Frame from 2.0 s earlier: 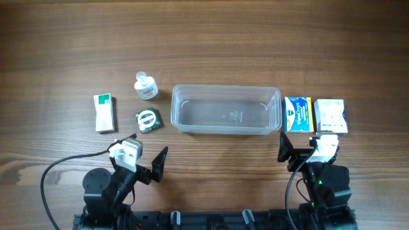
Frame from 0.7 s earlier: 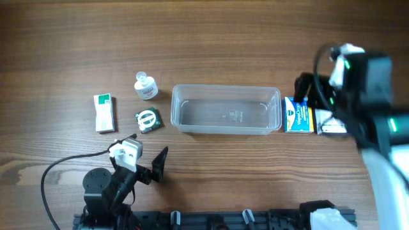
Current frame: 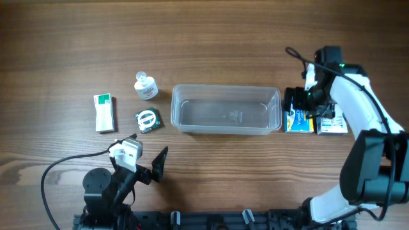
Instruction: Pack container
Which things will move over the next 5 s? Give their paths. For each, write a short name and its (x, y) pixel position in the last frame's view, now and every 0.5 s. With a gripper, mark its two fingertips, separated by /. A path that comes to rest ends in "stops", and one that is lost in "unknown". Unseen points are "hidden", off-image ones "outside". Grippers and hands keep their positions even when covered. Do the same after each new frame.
blue and yellow VapoDrops box: (298, 114) (286, 108) (273, 101) (264, 100) (260, 107) (256, 114) stops
white box with blue markings: (330, 116) hidden hidden hidden hidden (330, 116) (330, 116) (326, 113) (314, 102) (265, 100) (235, 108)
robot's right gripper: (284, 110)/(313, 115) (286, 115)/(310, 121) (294, 96)/(316, 101) (246, 105)/(266, 108) (244, 118)/(269, 121) (281, 88)/(314, 98) (333, 98)/(364, 109) (316, 113)/(342, 121) (311, 114)/(328, 120) (251, 95)/(269, 97) (226, 113)/(242, 115)

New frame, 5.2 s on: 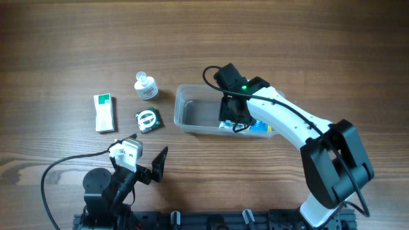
clear plastic container: (229, 111) (233, 110) (233, 107) (233, 105) (233, 105) (235, 107) (237, 108) stops
white box with blue markings: (235, 112) (237, 108) (238, 103) (238, 107) (238, 107) (239, 109) (241, 110) (241, 111) stops
robot's right gripper: (227, 117)/(244, 119) (230, 111)/(245, 111) (232, 106)/(243, 106) (230, 114)/(247, 115) (236, 103)/(236, 103) (234, 111)/(235, 111) (241, 103)/(242, 103) (243, 114)/(243, 114) (240, 109)/(240, 109) (239, 117)/(240, 117) (239, 120)/(240, 120)

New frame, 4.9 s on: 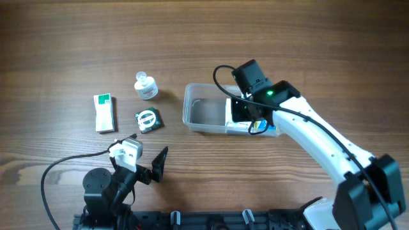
robot's right gripper: (241, 114)/(241, 114) (235, 121)/(235, 121) (231, 107)/(232, 107) (234, 117)/(235, 117) (219, 111)/(219, 111) (234, 114)/(235, 114) (255, 99)/(256, 99) (262, 119)/(262, 119) (260, 116)/(261, 116) (279, 96)/(306, 99) (313, 121)/(353, 127)

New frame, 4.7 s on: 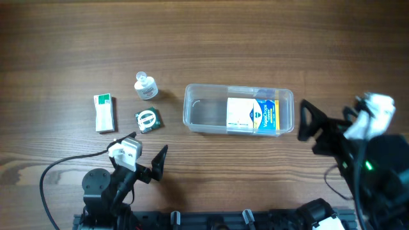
slim white and green box: (104, 113) (104, 113) (104, 113) (104, 113) (104, 113) (102, 111) (128, 83) hidden hidden hidden hidden
robot's left gripper: (136, 134)/(166, 146) (116, 135)/(148, 136) (87, 118)/(120, 105) (91, 117)/(119, 111) (90, 117)/(115, 116) (101, 119)/(107, 119) (114, 86)/(120, 85) (208, 104)/(213, 109) (207, 104)/(211, 114) (214, 111)/(214, 111) (215, 114)/(215, 114)
robot's right gripper: (306, 107)/(345, 112) (314, 121)/(354, 127) stops

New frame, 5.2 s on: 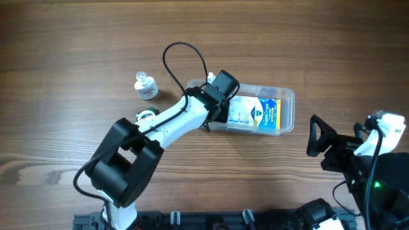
blue and yellow VapoDrops box: (267, 113) (266, 114) (266, 121) stops
robot's left gripper: (215, 111)/(216, 111) (198, 104)/(201, 105) (197, 106)/(199, 106) (206, 107)/(211, 108) (206, 113)/(211, 114) (201, 115)/(209, 117) (204, 117)/(216, 119) (206, 104)/(217, 107) (212, 114)/(220, 116) (158, 95)/(186, 100) (117, 117)/(138, 105)

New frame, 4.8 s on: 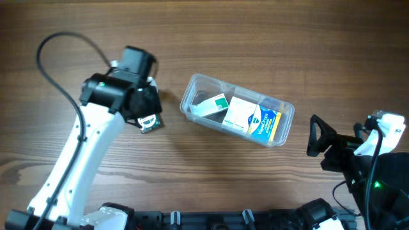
small dark green box with white circle: (148, 120) (148, 120) (148, 120) hidden hidden (132, 136) (132, 136) (133, 137) (161, 126) (228, 96) (241, 105)
robot's left gripper: (127, 111)/(151, 104) (122, 124)/(142, 111) (139, 122)/(160, 114) (140, 116)/(159, 111) (136, 124)/(153, 118) (126, 137)/(147, 128) (117, 139)/(143, 129) (124, 137)/(146, 132) (123, 124)/(141, 120) (222, 85)/(239, 95) (238, 95)/(253, 104)

